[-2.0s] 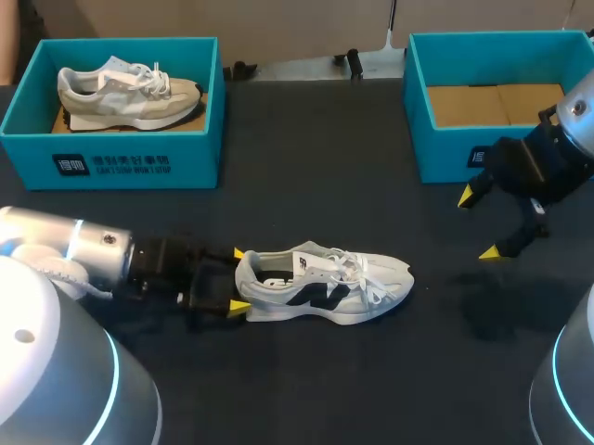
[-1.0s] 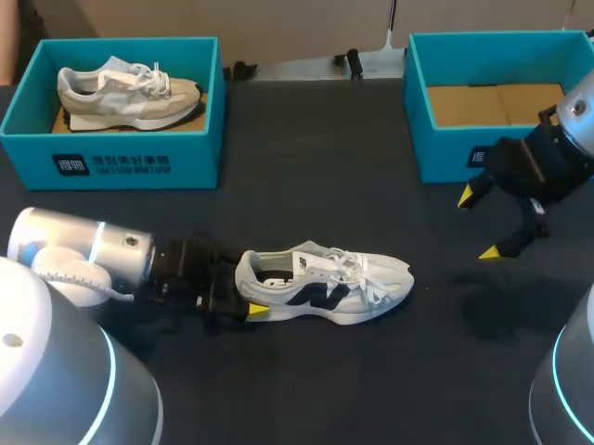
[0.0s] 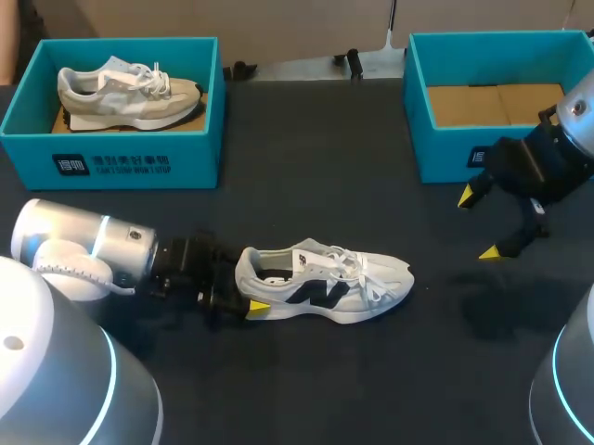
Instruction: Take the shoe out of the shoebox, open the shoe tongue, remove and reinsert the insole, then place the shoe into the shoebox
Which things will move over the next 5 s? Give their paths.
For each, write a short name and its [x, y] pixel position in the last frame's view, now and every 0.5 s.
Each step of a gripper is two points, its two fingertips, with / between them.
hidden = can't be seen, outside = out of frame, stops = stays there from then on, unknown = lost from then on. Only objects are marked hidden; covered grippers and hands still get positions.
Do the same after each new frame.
robot's right gripper: [484, 258]/[465, 211] [479, 257]/[463, 210] [423, 238]/[432, 195] [381, 246]/[409, 207] [378, 244]/[408, 207] [357, 226]/[406, 207] [333, 220]/[389, 223] [306, 236]/[362, 235] [295, 249]/[348, 244] [295, 253]/[347, 246] [283, 263]/[334, 254]

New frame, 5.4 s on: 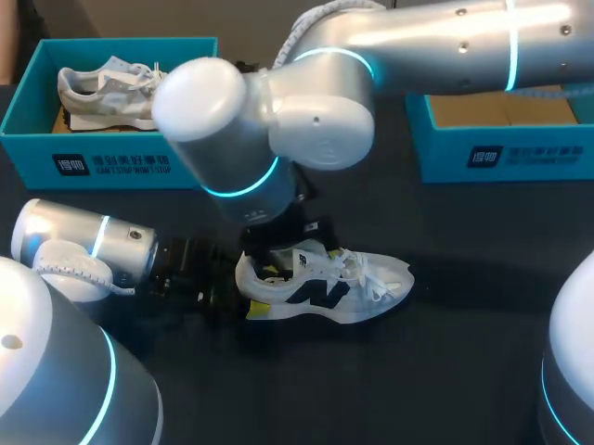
robot's right gripper: [280, 269]/[329, 257] [285, 275]/[331, 259] [299, 275]/[341, 256] [311, 264]/[336, 253] [327, 256]/[328, 256] [346, 256]/[347, 255] [371, 253]/[372, 252] [381, 265]/[382, 265] [387, 271]/[393, 271] [374, 264]/[412, 262] [364, 241]/[415, 232]

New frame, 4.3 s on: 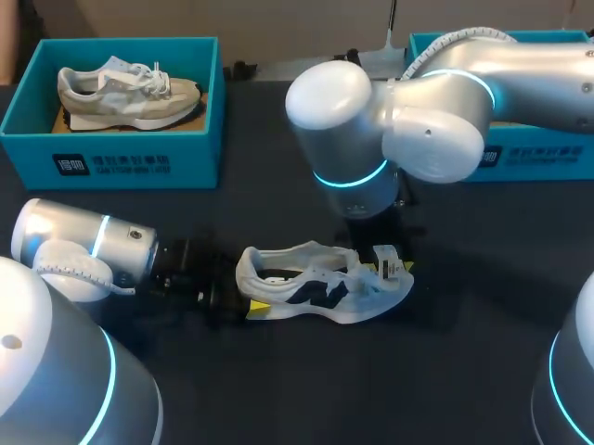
robot's right gripper: [380, 269]/[404, 268] [366, 251]/[417, 245] [351, 227]/[401, 206] [315, 222]/[353, 183] [311, 234]/[319, 212] [308, 244]/[308, 244] [299, 260]/[299, 260] [295, 261]/[295, 261] [290, 263]/[290, 263] [296, 273]/[296, 273] [299, 278]/[299, 278]

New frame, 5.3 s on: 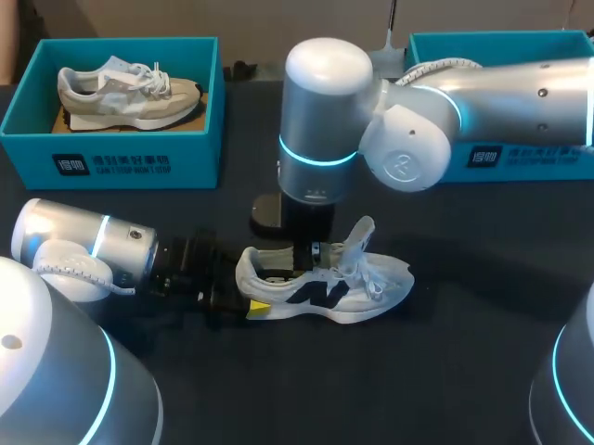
black insole: [325, 286] [325, 286] [325, 286] [325, 288] [325, 289] [325, 287] [326, 281] [328, 273] [324, 267] [311, 260] [300, 262]
robot's right gripper: [301, 275]/[301, 275] [301, 279]/[301, 279] [303, 278]/[303, 267] [301, 285]/[301, 270] [298, 289]/[298, 288] [301, 289]/[301, 288] [310, 277]/[310, 277] [318, 260]/[318, 260] [314, 248]/[314, 248] [298, 241]/[298, 241] [280, 245]/[280, 245]

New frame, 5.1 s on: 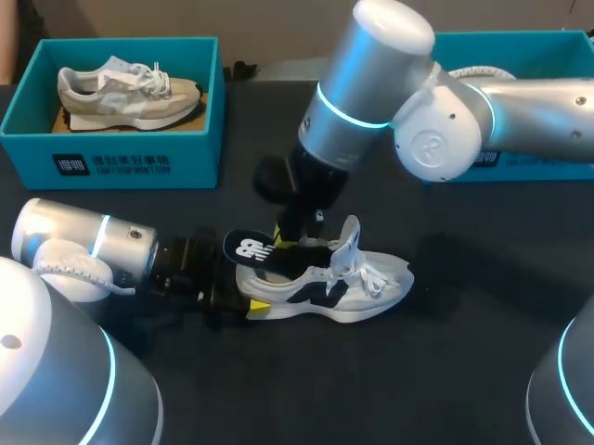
robot's right gripper: [279, 246]/[279, 245] [293, 255]/[285, 226] [293, 261]/[286, 224] [294, 253]/[286, 226] [288, 244]/[284, 234] [280, 248]/[277, 242] [280, 245]/[277, 239] [277, 248]/[272, 242] [273, 259]/[269, 254] [274, 262]/[270, 258] [269, 263]/[268, 262]

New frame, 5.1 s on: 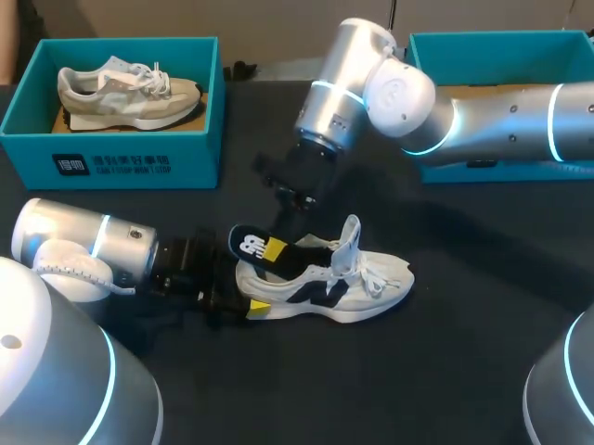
black insole: [300, 261] [288, 210] [275, 159] [278, 133] [283, 130] [286, 113] [288, 93] [291, 73] [301, 79] [308, 80] [328, 83]
robot's right gripper: [267, 260]/[267, 259] [254, 209]/[253, 209] [243, 141]/[243, 140] [256, 100]/[256, 99] [260, 104]/[261, 103] [258, 88]/[259, 87] [262, 29]/[262, 29] [272, 11]/[272, 11] [281, 19]/[281, 20] [282, 20]/[282, 21] [314, 23]/[314, 24]

